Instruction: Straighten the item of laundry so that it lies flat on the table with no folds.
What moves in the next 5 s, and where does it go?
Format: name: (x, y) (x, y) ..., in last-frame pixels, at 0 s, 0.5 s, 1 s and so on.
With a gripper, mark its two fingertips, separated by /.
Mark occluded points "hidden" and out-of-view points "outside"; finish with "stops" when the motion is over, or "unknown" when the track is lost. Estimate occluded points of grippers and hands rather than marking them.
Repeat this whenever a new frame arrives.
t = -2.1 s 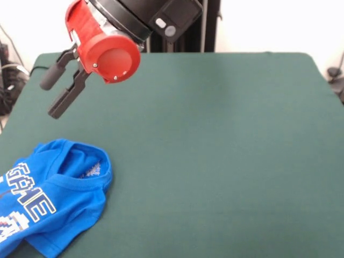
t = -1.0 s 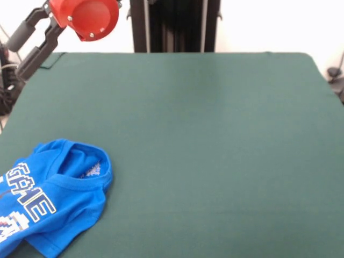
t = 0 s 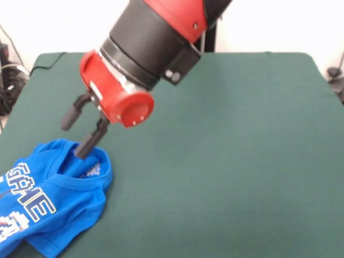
blue printed T-shirt: (52, 197) (52, 197) (52, 197) (52, 197) (52, 197) (50, 197) (47, 196) (42, 195) (41, 195) (51, 198) (51, 198)
gripper: (75, 152)/(65, 131) (96, 174)/(86, 154) (103, 184)/(93, 165) (105, 179)/(95, 160) (107, 180)/(97, 163) (103, 184)/(93, 167) (87, 173)/(78, 156) (74, 162)/(64, 145) (73, 161)/(64, 144) (88, 169)/(80, 152) (96, 169)/(87, 153)

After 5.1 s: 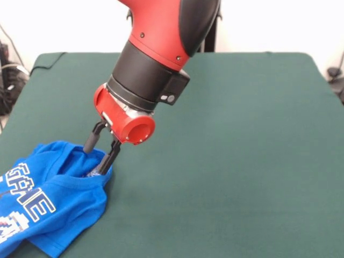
blue printed T-shirt: (51, 198) (51, 198) (51, 198) (51, 199) (50, 199) (50, 199) (51, 199) (55, 198) (60, 197) (69, 195) (85, 192)
gripper: (97, 169)/(87, 153) (93, 167)/(83, 151) (83, 164)/(74, 148) (85, 168)/(75, 152) (85, 175)/(75, 160) (80, 178)/(71, 162) (87, 172)/(79, 158) (113, 166)/(104, 153) (128, 168)/(118, 155) (142, 168)/(131, 155) (175, 158)/(163, 146)

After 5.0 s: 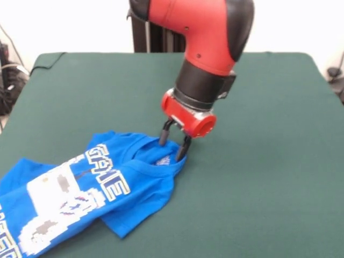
blue printed T-shirt: (85, 192) (125, 183) (164, 172) (164, 171) (164, 171) (164, 171) (164, 171) (164, 171) (164, 172) (163, 173) (160, 174)
gripper: (175, 158)/(163, 146) (224, 149)/(209, 137) (257, 139)/(242, 128) (230, 122)/(216, 109) (189, 111)/(175, 97) (134, 114)/(123, 98) (104, 127)/(95, 111) (118, 138)/(109, 123) (124, 143)/(115, 128) (121, 149)/(112, 134) (118, 152)/(108, 137)

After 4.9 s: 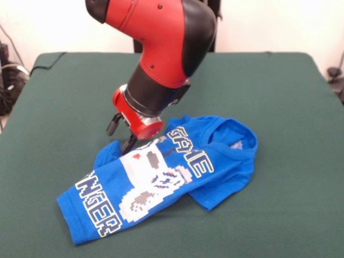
blue printed T-shirt: (162, 174) (148, 179) (133, 184) (122, 186) (111, 187) (86, 188) (83, 188) stops
gripper: (119, 151)/(110, 136) (100, 160)/(89, 144) (76, 171)/(64, 156) (68, 174)/(56, 158) (45, 181)/(33, 165) (14, 196)/(2, 180) (9, 197)/outside (9, 163)/(0, 148) (33, 176)/(24, 162) (64, 181)/(56, 168) (123, 184)/(110, 171)

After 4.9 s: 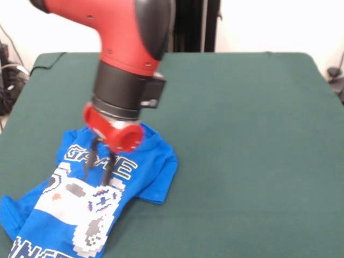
blue printed T-shirt: (83, 188) (83, 188) (83, 188) (83, 188) (83, 188) (83, 188) (83, 188) (83, 188) (83, 187) (95, 186) (144, 186)
gripper: (105, 182)/(93, 169) (164, 189)/(149, 176) (174, 195)/(159, 181) (166, 206)/(153, 191) (163, 207)/(153, 193) (153, 198)/(153, 198) (154, 197)/(154, 197) (156, 196)/(156, 196) (158, 193)/(158, 193) (188, 177)/(188, 177) (240, 176)/(240, 176)

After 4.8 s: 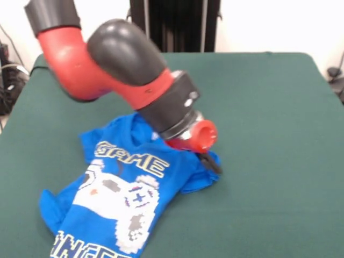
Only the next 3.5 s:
blue printed T-shirt: (122, 184) (178, 190) (204, 191) (231, 182) (245, 179) (230, 182) (191, 158) (95, 119)
gripper: (238, 176)/(238, 176) (293, 139)/(293, 139) (273, 129)/(273, 129) (279, 92)/(279, 92) (279, 96)/(279, 96) (200, 120)/(200, 120) (158, 56)/(158, 56) outside

